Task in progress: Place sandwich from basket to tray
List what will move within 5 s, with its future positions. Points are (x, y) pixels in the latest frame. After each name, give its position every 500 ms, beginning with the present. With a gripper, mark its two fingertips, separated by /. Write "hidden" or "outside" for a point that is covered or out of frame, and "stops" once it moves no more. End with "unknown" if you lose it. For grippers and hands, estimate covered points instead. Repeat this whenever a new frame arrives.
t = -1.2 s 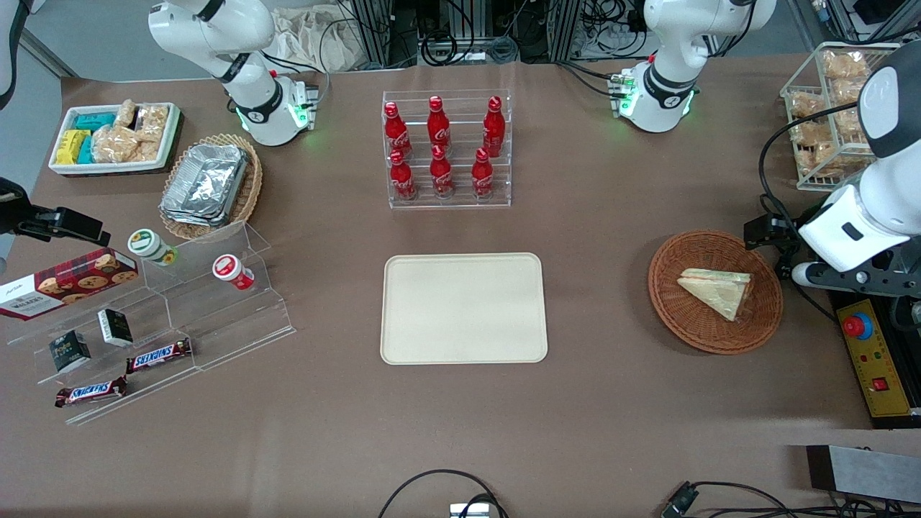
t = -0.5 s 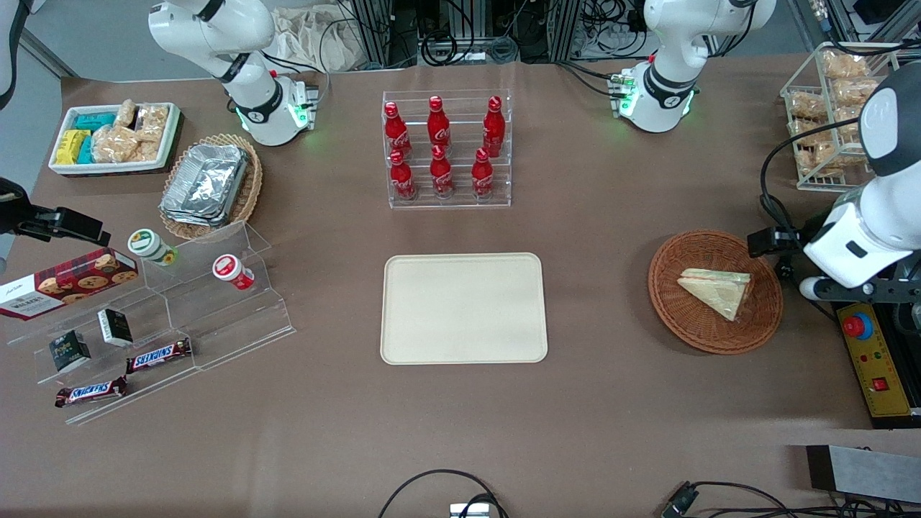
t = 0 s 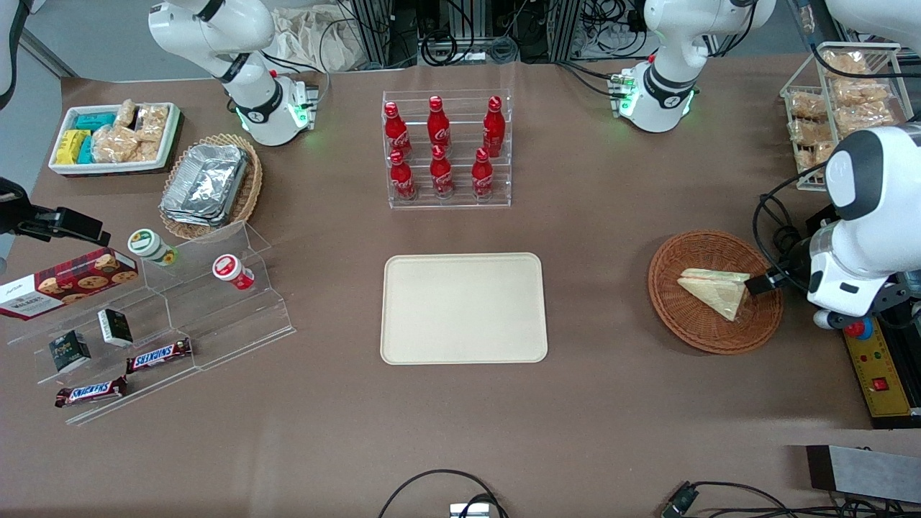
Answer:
wrapped triangular sandwich: (718, 291) (718, 291) (718, 291) (718, 291) (713, 293) (712, 296) (721, 298) (631, 300) hidden hidden hidden
gripper: (750, 286)/(793, 266) (737, 297)/(767, 271) (727, 292)/(753, 265) (724, 294)/(748, 266) (706, 307)/(721, 284) (707, 305)/(716, 293) (734, 300)/(742, 293) (632, 299)/(642, 296) (527, 299)/(536, 298) (516, 304)/(524, 303) (505, 314)/(538, 309)

